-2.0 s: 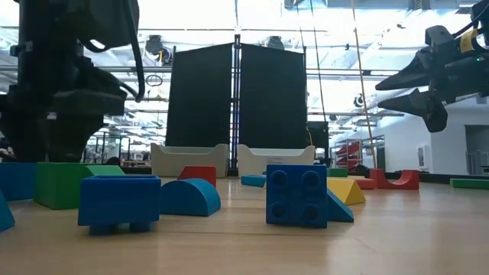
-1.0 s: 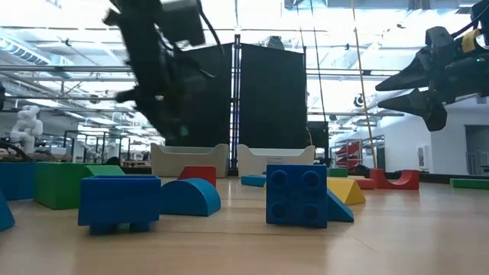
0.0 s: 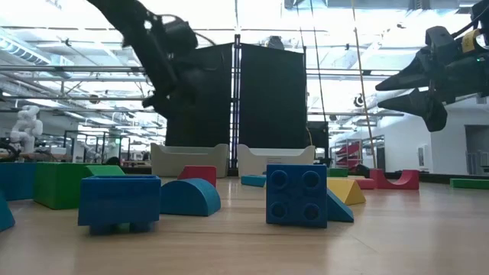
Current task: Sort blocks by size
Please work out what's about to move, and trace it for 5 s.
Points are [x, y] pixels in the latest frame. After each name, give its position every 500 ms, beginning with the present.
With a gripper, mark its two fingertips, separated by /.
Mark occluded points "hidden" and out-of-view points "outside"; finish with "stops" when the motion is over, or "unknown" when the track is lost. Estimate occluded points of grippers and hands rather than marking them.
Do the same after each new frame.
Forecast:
robot's left gripper: [178, 118]/[193, 112] [90, 106]/[102, 97] [26, 119]/[40, 111] [3, 133]/[13, 130] [1, 160]/outside [9, 171]/[7, 175] [120, 140]/[126, 140] [191, 111]/[198, 110] [189, 118]/[200, 116] [139, 112]/[147, 101] [42, 99]/[52, 83]

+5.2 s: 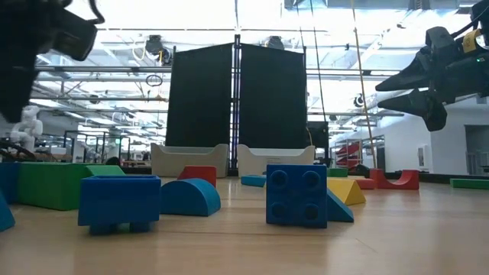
blue triangular block: hidden hidden hidden hidden [132, 125] [194, 108] hidden hidden hidden hidden hidden
robot's left gripper: [9, 109]/[18, 92] outside outside outside [136, 118]/[144, 116] [179, 120]/[187, 119] [182, 128]/[197, 121] [221, 62]/[228, 47] [289, 75]/[297, 65] [311, 108]/[324, 100] [333, 125]/[344, 123]
robot's right gripper: [376, 90]/[378, 105] [376, 90]/[378, 105] [376, 90]/[378, 105] [376, 90]/[378, 105] [376, 90]/[378, 105] [376, 90]/[378, 105] [375, 86]/[377, 102] [375, 87]/[377, 102] [375, 87]/[377, 102] [379, 88]/[378, 105] [399, 82]/[393, 105]

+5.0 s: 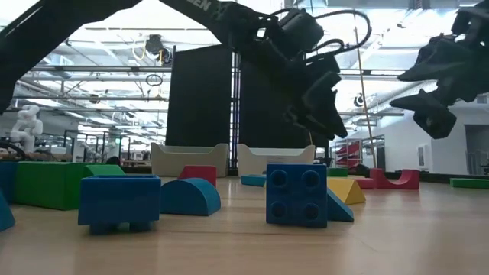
green rectangular block: [337, 173] [337, 173] [337, 173] hidden hidden [270, 174] stops
robot's left gripper: [333, 125]/[344, 123] [344, 115]/[346, 121] [343, 120]/[356, 120] [326, 165]/[340, 168] [288, 158]/[301, 160] [297, 141]/[285, 148] [298, 143]/[280, 151] [297, 152]/[278, 160] [278, 145]/[259, 151] [265, 119]/[282, 117] [262, 147]/[282, 147]
robot's right gripper: [399, 82]/[393, 105] [406, 89]/[398, 112] [404, 92]/[398, 115] [404, 93]/[398, 116] [404, 94]/[397, 116] [404, 94]/[397, 116] [404, 94]/[397, 116] [404, 94]/[397, 116] [401, 94]/[395, 115] [397, 95]/[391, 116] [396, 94]/[391, 116]

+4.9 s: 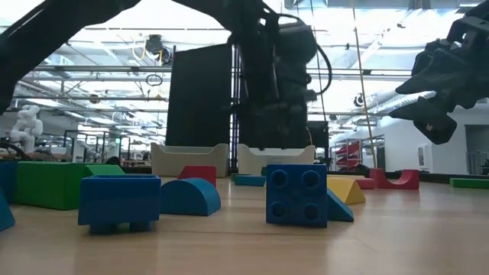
robot's left gripper: [262, 141]/[282, 140] [263, 168]/[285, 168] [286, 159]/[296, 157] [270, 114]/[278, 113] [257, 122]/[276, 121] [270, 123]/[295, 120] [269, 141]/[296, 140] [272, 161]/[300, 162] [286, 165]/[302, 164] [315, 147]/[333, 143] [304, 149]/[329, 145]

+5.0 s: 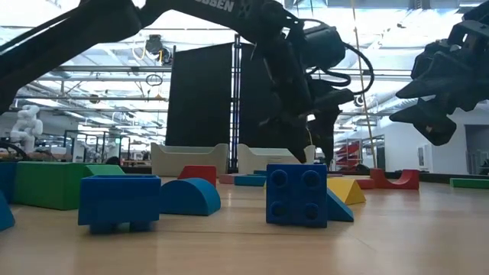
teal rectangular block: hidden hidden hidden [308, 138] [278, 136] [270, 155] stops
small blue block: [262, 174] [262, 174] [262, 174] [262, 174] [262, 174] [262, 174] [262, 174] [262, 174] [267, 161] [249, 131] [213, 115]
robot's left gripper: [304, 149]/[329, 145] [291, 158]/[314, 160] [300, 171]/[309, 171] [299, 120]/[307, 119] [268, 123]/[283, 122] [257, 125]/[279, 122] [258, 149]/[280, 153] [257, 171]/[273, 173] [266, 170]/[273, 171] [239, 109]/[244, 110] [194, 121]/[200, 122]
robot's right gripper: [396, 99]/[391, 119] [397, 99]/[391, 119] [396, 99]/[391, 119] [395, 109]/[391, 128] stops

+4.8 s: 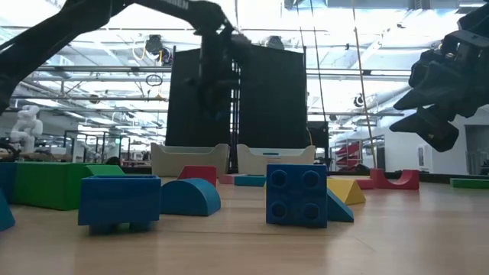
robot's left gripper: [201, 109]/[206, 110] [192, 125]/[199, 127] [250, 98]/[250, 96] [264, 131]/[255, 133] [250, 152]/[242, 156] [248, 169]/[242, 171] [262, 162]/[259, 161] [254, 154]/[253, 153] [254, 161]/[251, 160] [250, 178]/[247, 179] [267, 160]/[267, 160]

